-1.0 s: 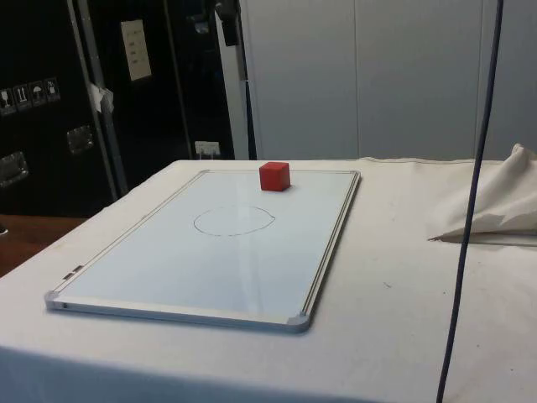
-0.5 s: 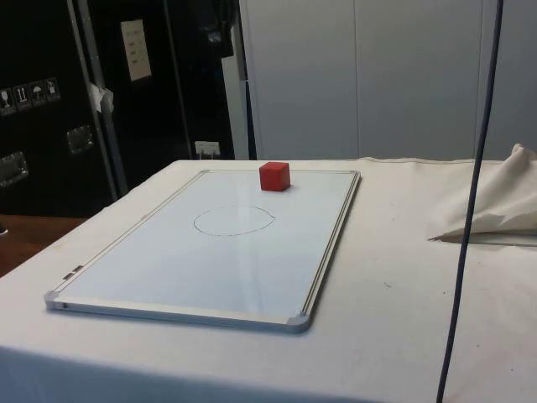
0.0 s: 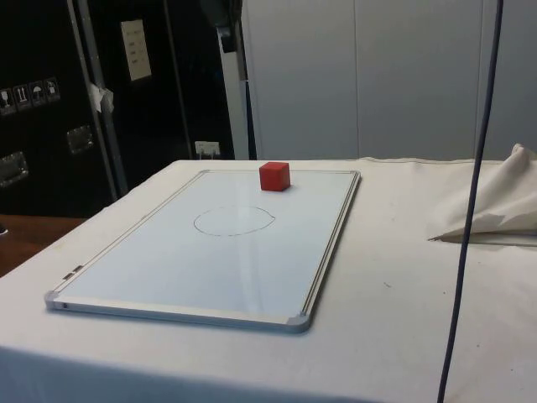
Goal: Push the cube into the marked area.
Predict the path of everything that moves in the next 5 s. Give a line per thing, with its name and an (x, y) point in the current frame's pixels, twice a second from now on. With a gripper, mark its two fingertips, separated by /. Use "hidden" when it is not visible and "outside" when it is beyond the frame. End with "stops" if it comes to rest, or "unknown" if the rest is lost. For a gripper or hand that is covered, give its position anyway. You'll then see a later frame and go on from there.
red cube: (274, 176) (274, 176) (274, 176) (274, 176) (274, 176) (274, 176) (274, 176) (274, 176) (273, 177) (268, 183) (264, 188)
robot gripper: (229, 51)/(231, 50) (243, 58)/(244, 57) (256, 65)/(258, 64) (269, 72)/(271, 71) (274, 94)/(276, 93) (279, 116)/(281, 115) (282, 137)/(284, 137) (279, 156)/(281, 155) (278, 170)/(280, 169) (273, 174)/(274, 173) (271, 181)/(273, 180)

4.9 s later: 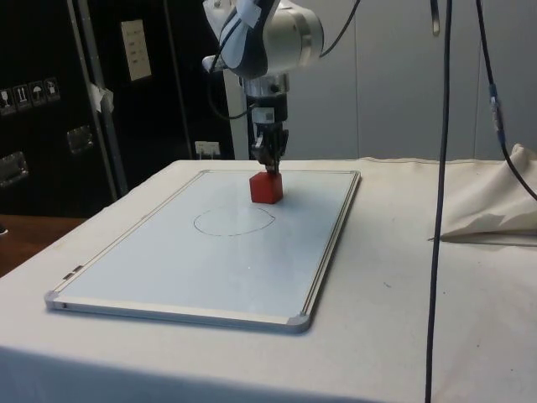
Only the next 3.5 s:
red cube: (266, 187) (257, 192) (248, 198) (240, 202) (232, 207) (227, 210) stops
robot gripper: (273, 180)/(274, 179) (266, 187)/(268, 185) (260, 194)/(262, 192) (249, 196)/(250, 195) (234, 196)/(236, 194) (221, 192)/(223, 190) (216, 175)/(217, 174) (210, 168)/(211, 167)

